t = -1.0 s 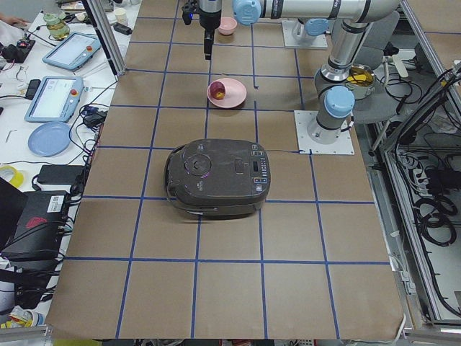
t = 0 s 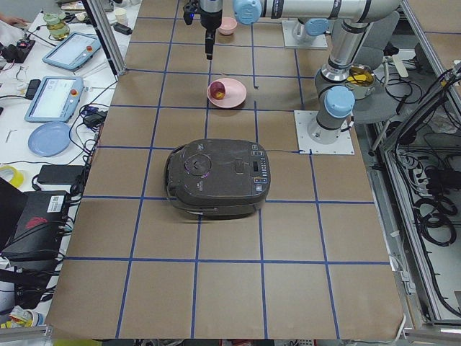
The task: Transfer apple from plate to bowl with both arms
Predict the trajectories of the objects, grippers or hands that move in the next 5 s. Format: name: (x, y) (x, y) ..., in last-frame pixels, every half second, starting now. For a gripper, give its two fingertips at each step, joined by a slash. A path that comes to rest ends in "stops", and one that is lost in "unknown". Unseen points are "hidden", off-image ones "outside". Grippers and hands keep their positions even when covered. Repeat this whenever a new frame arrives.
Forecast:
red apple: (218, 90) (218, 90) (218, 90) (218, 90) (218, 90) (218, 90) (218, 90) (217, 90) (217, 90) (216, 88) (212, 75)
small pink bowl: (227, 26) (227, 26) (227, 26) (227, 26) (227, 26) (227, 26) hidden hidden hidden (227, 27) (225, 38)
left gripper: (209, 60)/(210, 53) (209, 60)/(210, 53) (210, 60)/(210, 54) (210, 61)/(210, 55) (211, 62)/(211, 56) (212, 66)/(212, 60) (216, 77)/(216, 71) (217, 85)/(217, 78) (217, 90)/(217, 83) (215, 93)/(215, 85) (211, 80)/(211, 72)
right gripper: outside outside outside outside outside outside outside outside outside (227, 23)/(227, 20) (225, 34)/(225, 30)

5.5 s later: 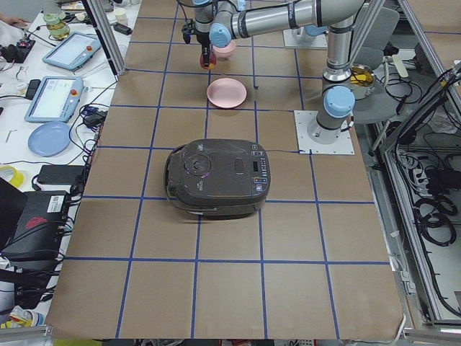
red apple: (208, 61) (212, 55) (215, 48) (219, 45) (221, 43) (224, 44) (224, 47) (225, 49) stops
left gripper: (207, 66)/(207, 59) (211, 60)/(211, 53) (215, 53)/(215, 46) (218, 50)/(218, 42) (221, 48)/(221, 41) (224, 49)/(224, 42) (224, 51)/(224, 43) (224, 52)/(224, 44) (222, 53)/(222, 45) (214, 56)/(215, 48) (207, 59)/(207, 51)

